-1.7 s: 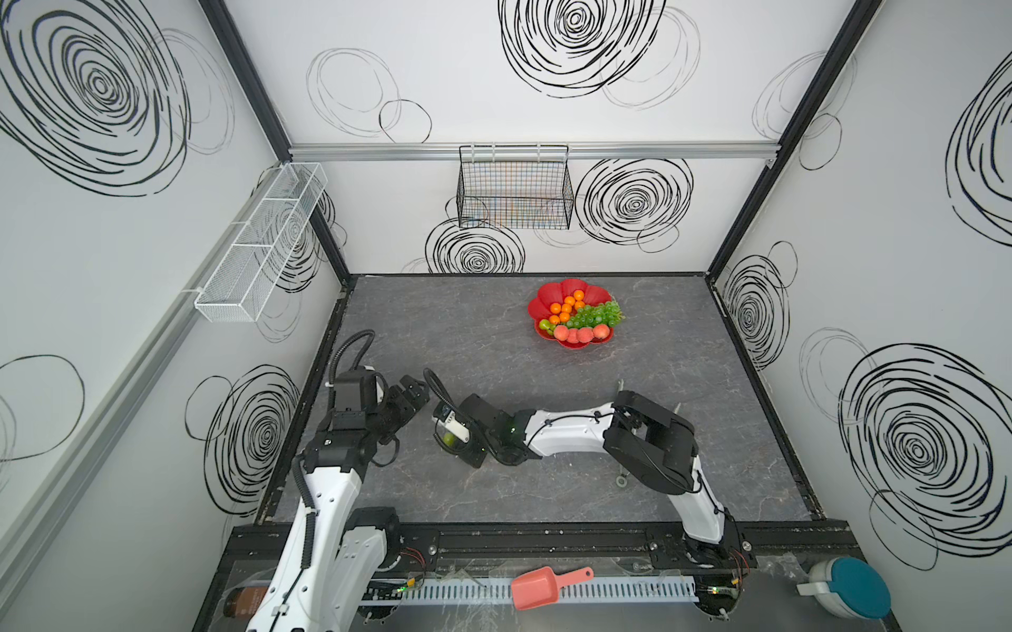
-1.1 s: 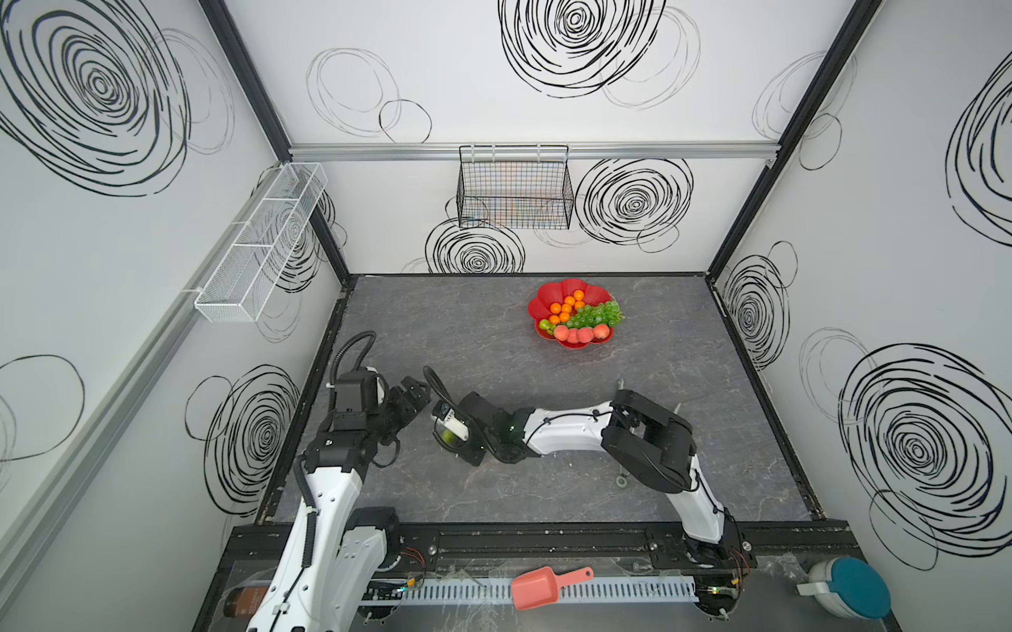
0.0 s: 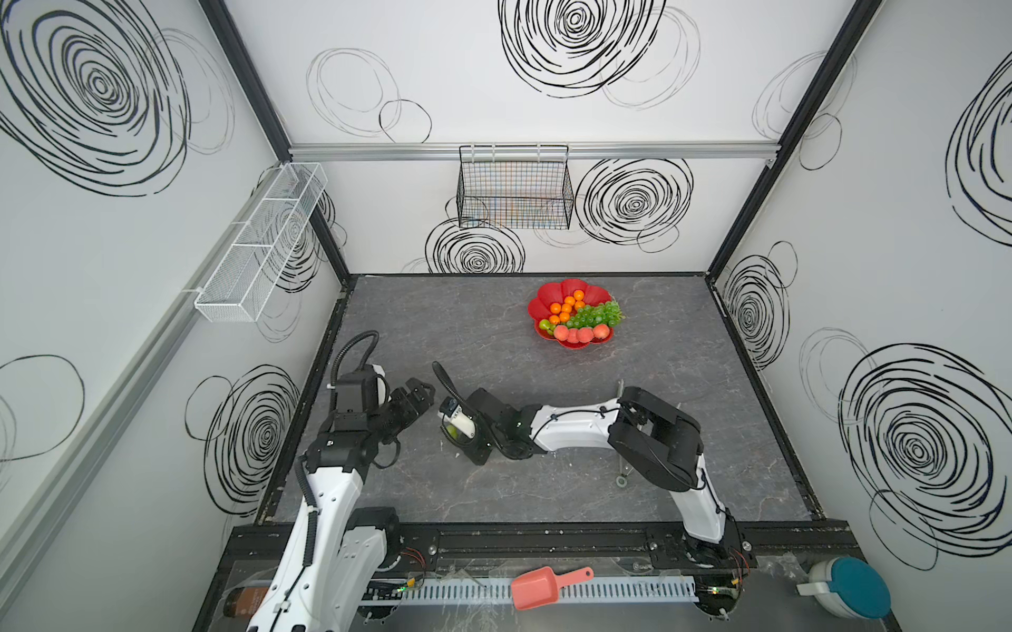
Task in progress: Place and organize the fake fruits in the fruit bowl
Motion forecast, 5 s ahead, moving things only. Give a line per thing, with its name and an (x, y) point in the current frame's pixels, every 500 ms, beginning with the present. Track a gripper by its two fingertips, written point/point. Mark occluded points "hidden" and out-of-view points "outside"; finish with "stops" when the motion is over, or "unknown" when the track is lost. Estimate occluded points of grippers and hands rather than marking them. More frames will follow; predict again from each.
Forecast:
small green pear: (454, 430) (479, 421) (514, 391) (548, 356) (571, 328) (568, 313) (555, 310) stops
left gripper: (433, 387)/(413, 379) (471, 391)/(452, 382) (502, 384)/(484, 375) (524, 363)/(508, 354) (537, 330)/(523, 319) (542, 315)/(529, 304) (540, 311)/(526, 300) (537, 309)/(523, 297) (536, 307)/(522, 296) (528, 313)/(512, 302) (456, 343)/(438, 335)
right gripper: (448, 438)/(454, 422) (480, 428)/(484, 413) (516, 400)/(521, 386) (549, 368)/(557, 354) (573, 340)/(579, 325) (570, 324)/(574, 309) (557, 320)/(560, 306) (549, 321)/(552, 307) (550, 321)/(553, 307) (553, 305)/(558, 292) (498, 355)/(505, 342)

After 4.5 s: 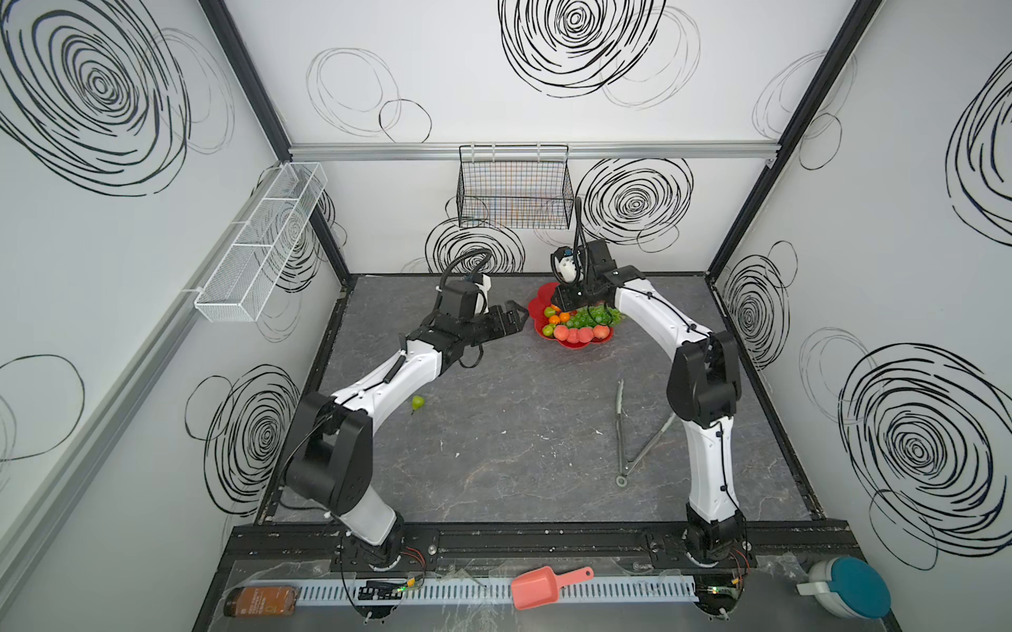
left gripper: (528, 313)/(512, 302) (456, 343)/(438, 335) (418, 357)/(397, 347) (403, 359)/(379, 345) (387, 361)/(361, 343) (383, 361)/(356, 343) (383, 359)/(356, 342) (385, 360)/(359, 342) (390, 364)/(364, 347) stops
right gripper: (553, 305)/(558, 292) (498, 355)/(505, 342) (460, 383)/(466, 369) (434, 398)/(436, 382) (408, 413)/(406, 394) (405, 420)/(400, 400) (407, 423)/(401, 402) (416, 425)/(408, 404) (425, 422)/(416, 400) stops

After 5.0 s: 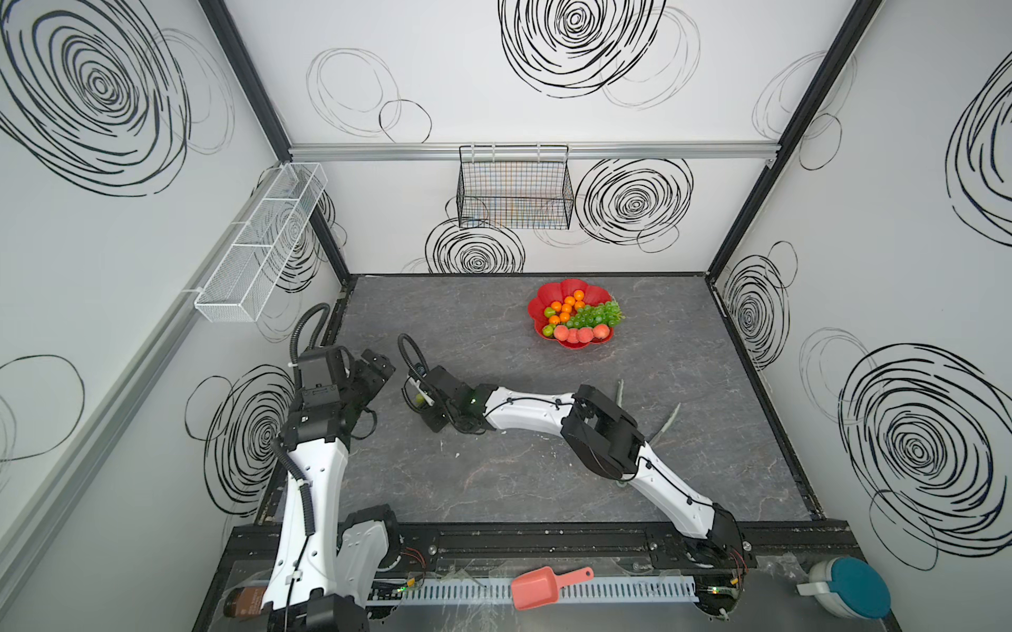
small green pear: (421, 401) (421, 400) (421, 398) (433, 395) (482, 379) (508, 390) hidden (503, 387) (505, 388) stops
left gripper: (395, 368)/(370, 349) (395, 368)/(370, 349) (395, 367)/(370, 348) (405, 362)/(381, 344) (454, 352)/(433, 341) (496, 354)/(478, 341) (492, 363)/(474, 351) (470, 362)/(451, 351) (463, 364)/(441, 352) stops
right gripper: (424, 416)/(421, 395) (422, 412)/(421, 393) (422, 411)/(421, 392) (433, 406)/(435, 389) (482, 392)/(481, 374) (522, 390)/(519, 373) (514, 390)/(509, 374) (508, 385)/(501, 371) (501, 383)/(507, 375) (501, 386)/(514, 380) (504, 388)/(518, 382)

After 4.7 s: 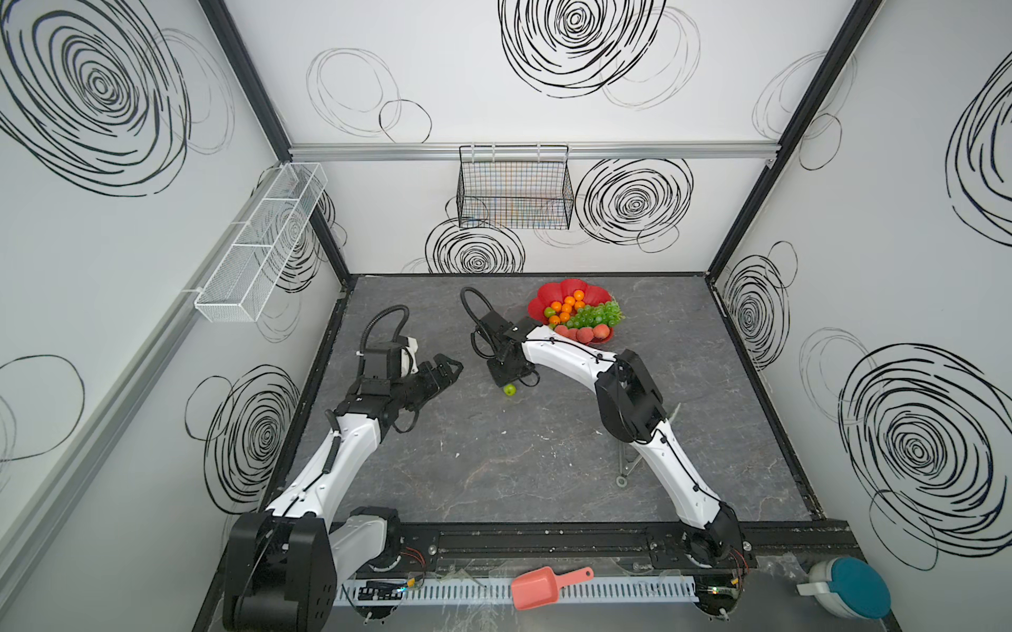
small green pear: (509, 390) (513, 391) (516, 392) (520, 392) (523, 389) (530, 338) (552, 329) (553, 321) hidden hidden hidden
left gripper: (463, 365)/(441, 354) (465, 366)/(443, 355) (467, 368)/(445, 355) (470, 368)/(448, 355) (478, 370)/(455, 357) (501, 348)/(481, 335) (523, 330)/(506, 316) (530, 330)/(514, 316) (533, 346)/(517, 332) stops
right gripper: (503, 387)/(516, 381) (505, 389)/(519, 382) (507, 391)/(522, 384) (509, 393)/(525, 384) (512, 386)/(530, 379) (531, 335)/(533, 321) (553, 318)/(558, 307) (555, 313)/(561, 305) (549, 335)/(550, 321) stops

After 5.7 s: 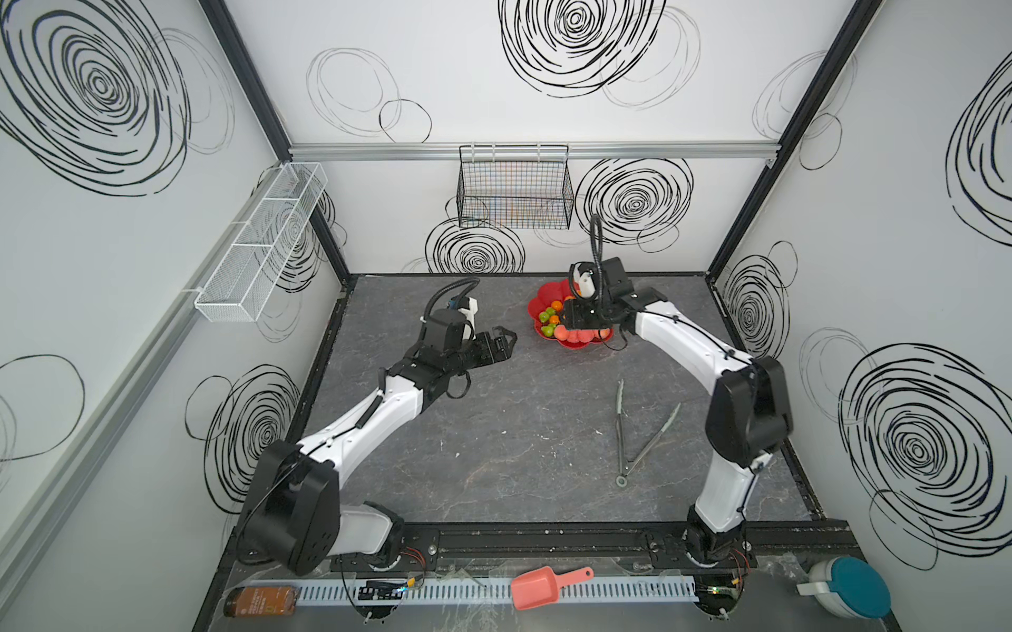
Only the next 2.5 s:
left gripper: (517, 335)/(501, 327) (471, 354)/(460, 359) (440, 362)/(414, 366) (433, 360)/(400, 363) (430, 356)/(395, 358) (428, 352)/(391, 354)
right gripper: (564, 327)/(564, 311) (633, 353)/(640, 330) (662, 378)/(674, 354) (662, 383)/(674, 358) (658, 383)/(668, 356) (655, 384)/(664, 355)

